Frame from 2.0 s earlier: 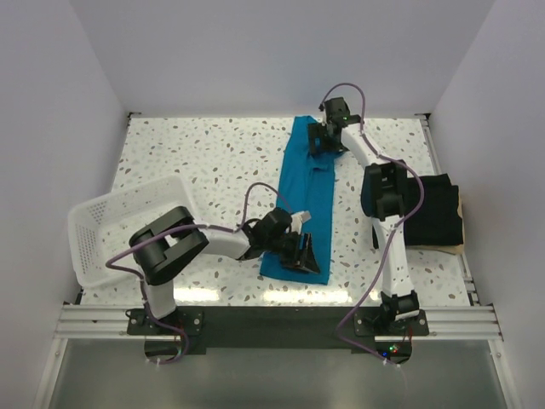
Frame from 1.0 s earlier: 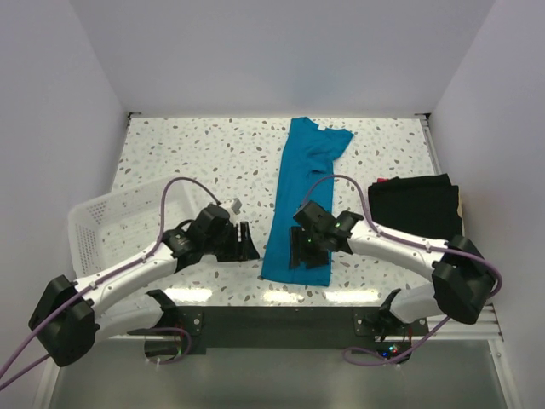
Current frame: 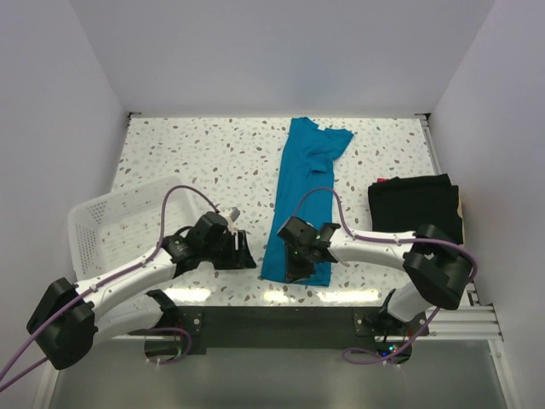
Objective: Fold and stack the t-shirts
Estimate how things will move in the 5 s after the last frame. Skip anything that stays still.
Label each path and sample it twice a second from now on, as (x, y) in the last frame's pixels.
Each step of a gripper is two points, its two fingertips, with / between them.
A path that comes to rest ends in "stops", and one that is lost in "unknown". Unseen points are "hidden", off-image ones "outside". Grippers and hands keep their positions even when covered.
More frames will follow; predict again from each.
robot's left gripper: (240, 266)/(255, 265) (239, 269)/(254, 269) (248, 273)/(262, 273) (258, 274)/(270, 275) (271, 275)/(274, 275) (266, 274)/(270, 275) (270, 276)/(270, 276) (266, 277)/(266, 277) (264, 279)/(264, 279) (264, 281)/(264, 281) (261, 284)/(261, 284)
robot's right gripper: (285, 280)/(289, 280) (294, 284)/(295, 284) (300, 282)/(300, 282) (305, 286)/(306, 286) (304, 281)/(323, 285) (324, 280)/(341, 285) (330, 283)/(341, 286) (336, 288)/(336, 288) (331, 285)/(335, 286) (322, 286)/(329, 288) (326, 291)/(326, 291)

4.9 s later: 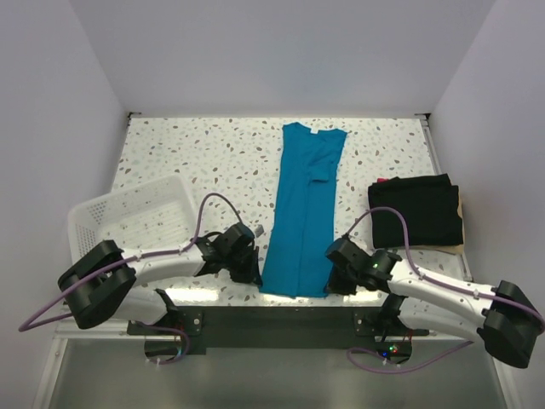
teal t-shirt: (305, 210) (306, 205) (308, 192) (309, 183) stops
robot's left gripper: (261, 284)/(261, 284) (267, 271)/(267, 271) (274, 233)/(274, 233) (282, 188)/(282, 188) (278, 175)/(287, 173) (266, 186)/(279, 183) (262, 218)/(275, 216) (266, 220)/(279, 219) (273, 221)/(284, 220) (280, 223)/(280, 223) (278, 224)/(278, 224)
robot's right gripper: (326, 290)/(326, 290) (325, 278)/(325, 278) (332, 244)/(332, 244) (333, 201)/(333, 201) (331, 182)/(341, 186) (327, 175)/(341, 179) (333, 218)/(345, 223) (332, 228)/(342, 232) (332, 228)/(337, 230) stops

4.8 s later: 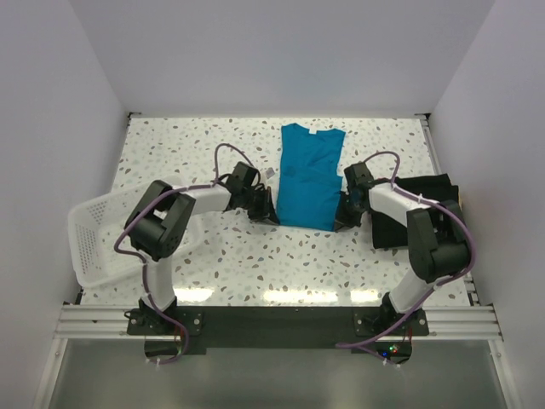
teal t-shirt: (310, 178) (309, 188) (308, 207) (309, 206) (309, 202) (308, 199) stops
robot's left gripper: (279, 223)/(279, 223) (276, 226)/(276, 226) (268, 234)/(268, 234) (273, 211)/(273, 211) (274, 188)/(274, 188) (275, 172)/(275, 172) (274, 162)/(280, 161) (265, 174)/(279, 172) (269, 181)/(283, 178) (275, 167)/(286, 164) (281, 161)/(290, 159)
robot's right gripper: (334, 229)/(334, 229) (338, 235)/(338, 235) (343, 251)/(343, 251) (349, 225)/(349, 225) (347, 196)/(347, 196) (343, 179)/(343, 179) (339, 174)/(343, 175) (328, 182)/(354, 190) (330, 196)/(354, 205) (332, 185)/(350, 193) (336, 176)/(348, 181)

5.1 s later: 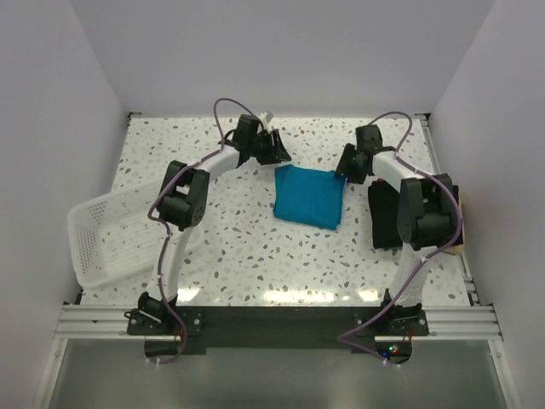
teal t-shirt: (308, 197) (308, 197) (308, 197) (307, 196) (304, 194) (301, 194) (296, 192) (291, 192) stops
robot's left gripper: (281, 161)/(291, 159) (288, 168)/(297, 166) (292, 167)/(292, 167) (288, 165)/(288, 165) (282, 161)/(282, 161) (274, 164)/(274, 164) (266, 164)/(266, 164) (241, 167)/(257, 162) (247, 181)/(266, 176) (255, 190)/(263, 187) (259, 191)/(260, 190)
robot's right gripper: (336, 175)/(347, 180) (338, 178)/(344, 181) (341, 179)/(341, 179) (340, 176)/(340, 176) (335, 173)/(335, 173) (330, 170)/(330, 170) (322, 165)/(322, 165) (305, 159)/(328, 165) (310, 180)/(331, 185) (311, 186)/(331, 192) (306, 183)/(321, 189)

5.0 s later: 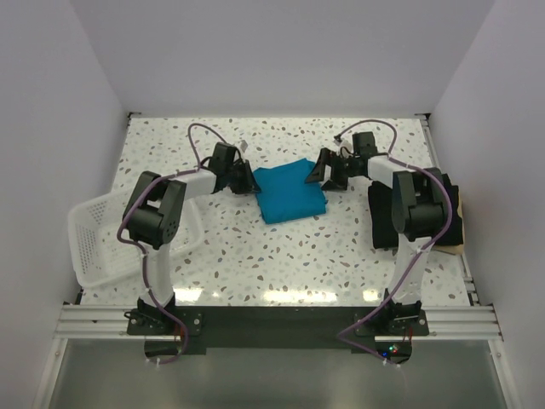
teal t-shirt: (290, 192) (290, 193) (292, 195) (302, 204) (320, 218) (330, 223) (353, 223) (373, 215) (388, 208) (402, 208) (405, 208)
robot's left gripper: (259, 191)/(260, 190) (261, 190)/(262, 190) (262, 190)/(265, 189) (251, 191)/(265, 188) (243, 198)/(259, 195) (240, 206)/(256, 203) (239, 208)/(254, 206) (239, 209)/(255, 206) (240, 210)/(255, 207) (240, 207)/(255, 204) (236, 201)/(252, 200)
robot's right gripper: (306, 183)/(321, 189) (301, 183)/(313, 189) (302, 193)/(303, 194) (320, 202)/(320, 202) (336, 213)/(336, 213) (348, 210)/(348, 210) (358, 205)/(359, 205) (370, 189)/(370, 189) (392, 182)/(393, 182) (416, 191)/(416, 191) (420, 197)/(453, 189)

